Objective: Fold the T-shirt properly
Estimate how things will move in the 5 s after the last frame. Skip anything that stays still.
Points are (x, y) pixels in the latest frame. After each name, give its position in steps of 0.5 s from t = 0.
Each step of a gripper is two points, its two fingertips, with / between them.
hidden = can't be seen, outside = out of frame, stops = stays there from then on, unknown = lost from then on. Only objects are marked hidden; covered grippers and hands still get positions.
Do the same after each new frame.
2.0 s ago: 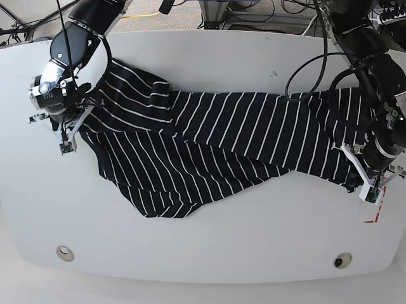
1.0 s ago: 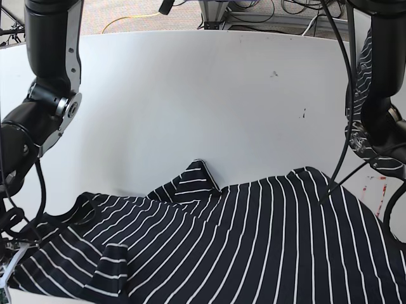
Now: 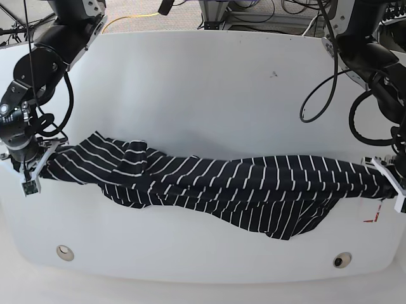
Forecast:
navy white-striped T-shirt: (219, 184) (222, 149) (219, 186) (216, 222) (213, 258) (213, 203) (217, 153) (218, 131) (215, 120) stops
robot's left gripper: (385, 201)/(384, 201) (385, 125)/(384, 125) (384, 174)/(383, 173) (402, 272)/(401, 272) outside (397, 235)/(396, 235) (387, 134)/(386, 133) (377, 95)/(376, 94) (381, 102)/(361, 96) (359, 143)/(340, 138) (345, 133)/(327, 129)
robot's right gripper: (35, 176)/(34, 176) (61, 109)/(60, 110) (49, 159)/(48, 159) (20, 254)/(19, 255) outside (13, 221)/(12, 221) (51, 126)/(50, 126) (69, 85)/(68, 85) (76, 80)/(64, 82) (76, 86)/(63, 88) (76, 87)/(63, 89)

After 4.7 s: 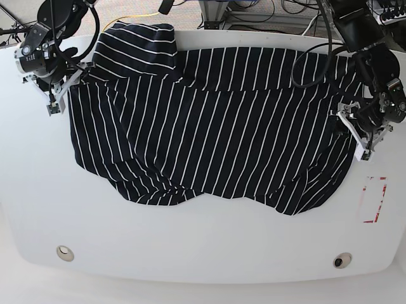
navy white-striped T-shirt: (214, 118) (214, 118) (214, 118) (215, 118) (216, 118) (216, 118) (216, 118) (216, 118) (216, 118) (218, 116) (221, 113)
robot's left gripper: (354, 140)/(336, 135) (344, 132)/(326, 128) (337, 132)/(320, 127) (334, 134)/(331, 133) (343, 125)/(333, 121) (343, 121)/(332, 117) (356, 136)/(340, 132) (344, 132)/(328, 126) (336, 127)/(333, 126) (342, 121)/(339, 120) (347, 110)/(341, 106)
robot's right gripper: (76, 87)/(63, 89) (72, 86)/(60, 88) (72, 87)/(60, 88) (66, 90)/(54, 90) stops

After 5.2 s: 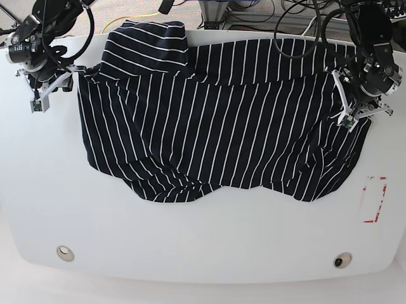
robot's left gripper: (349, 111)/(338, 104) (367, 127)/(356, 121) (361, 134)/(341, 122) (357, 123)/(338, 111) (345, 120)/(337, 115) (339, 117)/(339, 117) (344, 107)/(344, 106) (344, 99)/(344, 99) (350, 99)/(349, 98) stops
robot's right gripper: (68, 91)/(56, 91) (68, 91)/(56, 91) (69, 91)/(57, 91) (68, 91)/(57, 91) (69, 91)/(57, 91) (68, 91)/(56, 91) (68, 92)/(57, 91) (69, 87)/(45, 85) (97, 68)/(76, 66) (134, 61)/(114, 61) (122, 59)/(122, 59)

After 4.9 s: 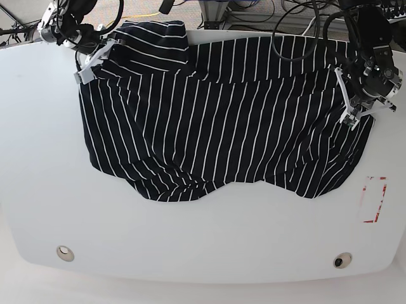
navy white-striped T-shirt: (225, 110) (221, 108) (232, 134) (218, 149) (211, 155) (208, 155) stops
robot's left gripper: (350, 100)/(349, 99) (352, 113)/(351, 113) (362, 165)/(361, 165) (364, 228)/(364, 228) (357, 204)/(344, 199) (303, 176)/(286, 170) (292, 173)/(276, 169) (299, 172)/(283, 171) (285, 171)/(270, 170) (279, 171)/(264, 169) (274, 171)/(268, 170)
robot's right gripper: (126, 63)/(122, 63) (113, 60)/(113, 60) (96, 129)/(96, 129) (66, 197)/(66, 197) (66, 202)/(66, 202) (75, 193)/(74, 193) (76, 183)/(76, 183) (80, 181)/(79, 181) (80, 181)/(79, 181) (80, 181)/(79, 181) (83, 181)/(83, 181)

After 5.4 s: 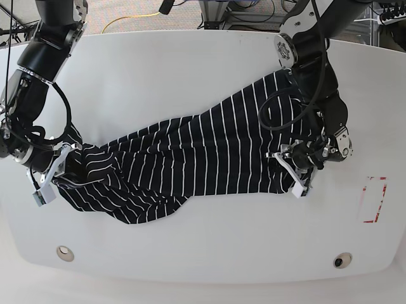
navy white-striped T-shirt: (206, 156) (213, 161) (213, 217) (210, 261) (216, 258) (222, 195) (201, 172) (206, 149) (207, 139) (208, 133) (207, 132)
robot's left gripper: (274, 170)/(273, 170) (286, 190)/(285, 190) (327, 253)/(326, 253) outside (385, 284)/(384, 284) (363, 219)/(361, 219) (348, 160)/(347, 160) (346, 102)/(345, 102) (344, 93)/(337, 91) (346, 80)/(331, 75) (333, 67)/(319, 62)
robot's right gripper: (83, 181)/(83, 181) (73, 192)/(73, 192) (45, 258)/(44, 259) outside outside (41, 230)/(41, 231) (59, 171)/(59, 171) (68, 125)/(67, 125) (74, 116)/(73, 116) stops

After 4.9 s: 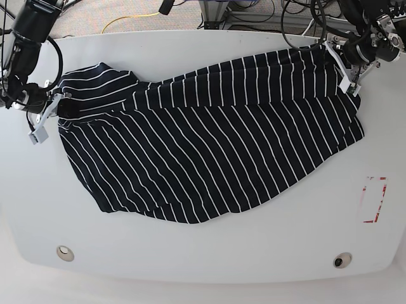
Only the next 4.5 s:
robot's left gripper: (335, 69)/(321, 64) (330, 75)/(316, 68) (320, 75)/(307, 68) (344, 70)/(331, 64) (334, 56)/(322, 52) (318, 63)/(305, 56) (306, 60)/(293, 53) (299, 54)/(287, 45) (309, 56)/(296, 47) (342, 69)/(329, 62)

